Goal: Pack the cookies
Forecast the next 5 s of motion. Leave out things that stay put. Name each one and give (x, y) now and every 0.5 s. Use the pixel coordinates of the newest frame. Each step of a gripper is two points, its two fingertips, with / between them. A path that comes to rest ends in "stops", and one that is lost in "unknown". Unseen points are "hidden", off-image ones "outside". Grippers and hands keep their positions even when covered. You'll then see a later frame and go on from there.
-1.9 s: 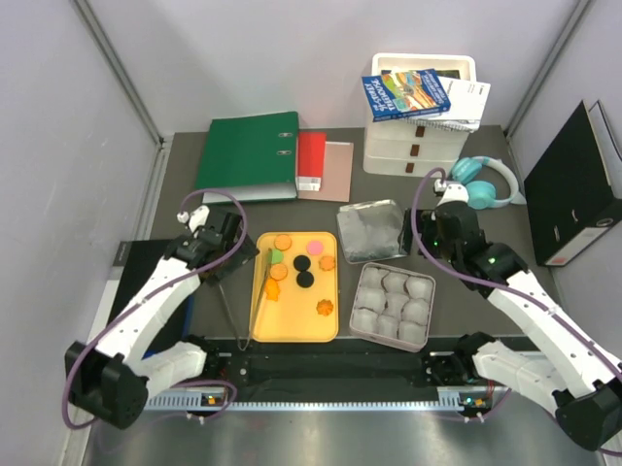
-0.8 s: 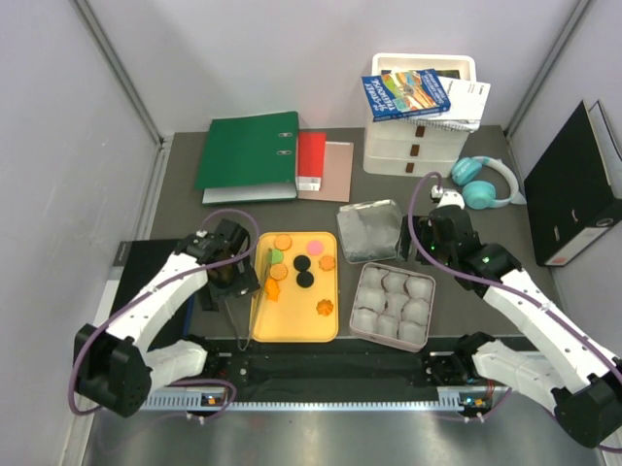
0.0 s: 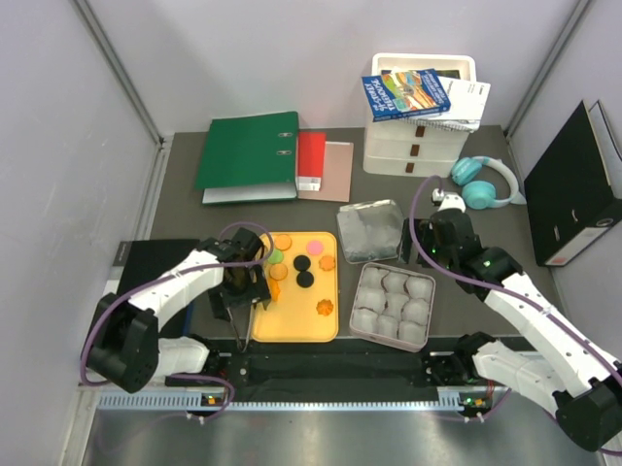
metal tongs: (242, 298) (241, 299) (241, 299) (242, 299) (242, 290) (240, 270) (232, 247) (227, 251) stops
robot's left gripper: (230, 319)/(263, 308) (228, 317)/(261, 307) (223, 320)/(256, 309) (228, 329)/(261, 319) (236, 325)/(260, 317) (235, 302)/(253, 295) (220, 270)/(239, 266) (213, 263)/(244, 256) (214, 273)/(244, 262) (209, 284)/(237, 271) (220, 270)/(239, 262)

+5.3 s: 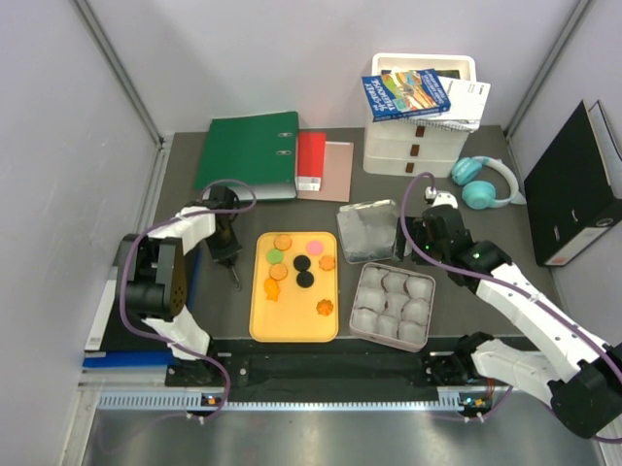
metal tongs: (228, 249) (222, 244) (247, 234) (260, 226) (271, 229) (271, 238) (277, 238) (302, 266) (304, 275) (308, 277) (307, 280)
robot's left gripper: (230, 265)/(231, 265) (223, 261)/(226, 259) (250, 250)/(254, 250) (269, 245)/(274, 244) (272, 253)/(277, 253) (262, 255)/(271, 255) (268, 258)/(280, 260) (289, 273)/(302, 279) (285, 278)/(299, 285) (290, 280)/(304, 287) (293, 284)/(306, 290)
robot's right gripper: (394, 248)/(429, 250) (392, 249)/(426, 250) (384, 236)/(418, 238) (385, 235)/(419, 237) (386, 236)/(420, 237) (386, 238)/(420, 239) (386, 238)/(420, 239) (387, 238)/(421, 240) stops

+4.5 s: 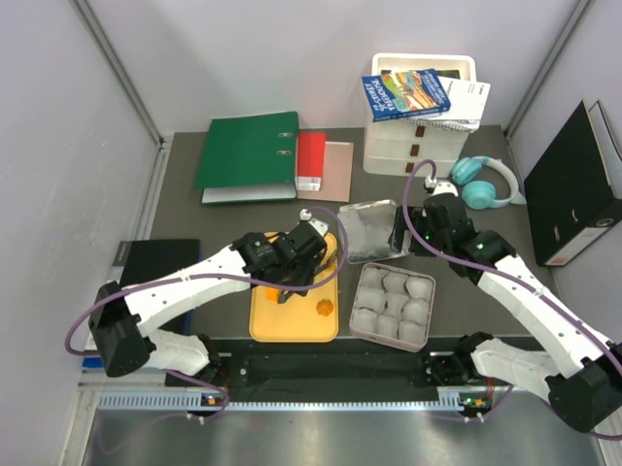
metal tongs: (308, 278) (307, 281) (306, 281) (307, 277) (309, 280) (308, 283) (308, 272) (326, 257) (347, 281) (348, 297) (345, 301)
orange flower-shaped cookie: (328, 263) (328, 263) (328, 263) (328, 263) (328, 263) (328, 263) (330, 249) (347, 236) (372, 264) (373, 283) (370, 291)
robot's left gripper: (291, 280)/(305, 287) (293, 284)/(305, 290) (286, 284)/(300, 291) (289, 278)/(304, 285) (290, 283)/(305, 290) (290, 287)/(304, 294) (290, 282)/(300, 287) (308, 258)/(319, 263) (335, 281)/(344, 289) (338, 301)/(346, 309) (329, 302)/(340, 312)
robot's right gripper: (391, 239)/(426, 241) (391, 239)/(426, 241) (391, 239)/(426, 241) (390, 239)/(425, 241) (390, 240)/(425, 241) (390, 240)/(425, 242) (390, 240)/(425, 242) (392, 240)/(427, 241) (402, 234)/(439, 236) stops

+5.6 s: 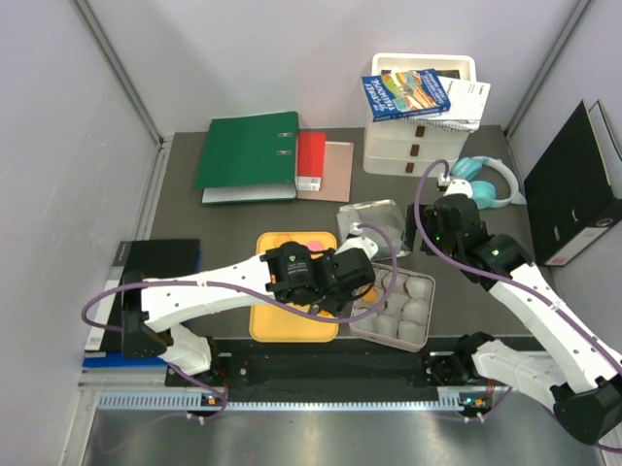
metal tongs: (344, 296) (296, 267) (295, 275) (298, 275) (300, 274) (299, 277) (301, 280) (325, 267) (353, 283) (368, 291) (371, 291)
robot's left gripper: (325, 290)/(338, 300) (275, 271)/(291, 278) (272, 284)/(289, 290) (280, 287)/(297, 294) (285, 277)/(304, 283) (285, 288)/(303, 294) (291, 289)/(302, 294) (306, 256)/(318, 261) (346, 293)/(356, 302) (356, 292)/(364, 302) (358, 282)/(371, 297)

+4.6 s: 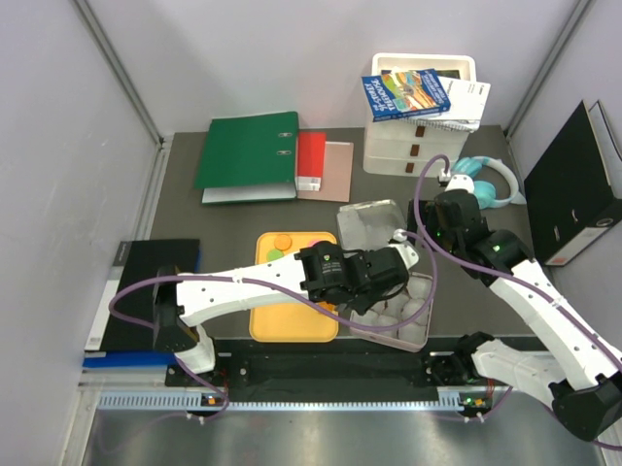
metal tongs: (370, 292) (371, 291) (334, 283) (298, 292) (292, 300) (294, 304) (300, 296) (328, 288) (360, 304) (367, 310) (366, 306)
robot's left gripper: (358, 289)/(366, 299) (358, 282)/(371, 297) (325, 273)/(340, 285) (275, 293)/(293, 301) (276, 304)/(294, 313) (287, 310)/(301, 317) (286, 304)/(297, 310) (316, 283)/(327, 290) (345, 307)/(353, 317) (353, 307)/(361, 318) (354, 301)/(366, 318)

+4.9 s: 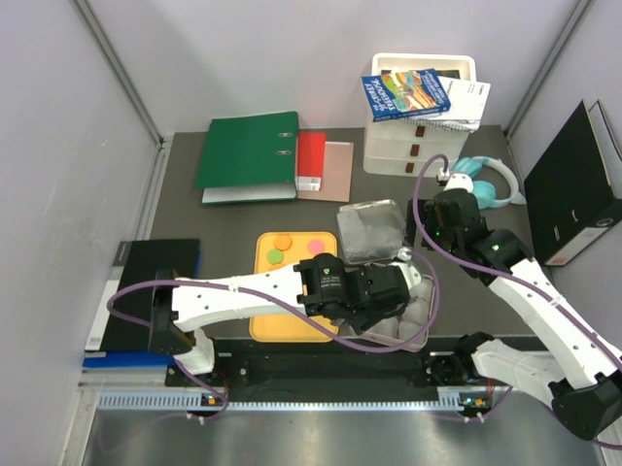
metal tongs: (368, 310) (352, 291) (310, 266) (295, 256) (286, 254) (280, 260) (278, 259) (303, 237) (364, 277) (378, 291) (390, 292)
orange round cookie: (283, 242) (283, 242) hidden hidden hidden hidden hidden hidden (389, 269) (401, 288) (414, 288)
robot's left gripper: (354, 302)/(365, 319) (325, 281)/(340, 294) (298, 267)/(313, 274) (273, 259)/(288, 263) (270, 262)/(286, 266) (266, 267)/(281, 270) (268, 269)/(279, 272) (286, 242)/(298, 245) (349, 279)/(358, 287) (362, 291)/(370, 301) (374, 289)/(381, 299)
robot's right gripper: (406, 230)/(444, 232) (407, 230)/(445, 231) (407, 235)/(442, 236) (410, 250)/(447, 252) (409, 250)/(446, 252) (406, 250)/(443, 252) (402, 245)/(439, 247) (402, 231)/(440, 232) (418, 214)/(457, 220) (429, 215)/(468, 224) (431, 216)/(470, 226)

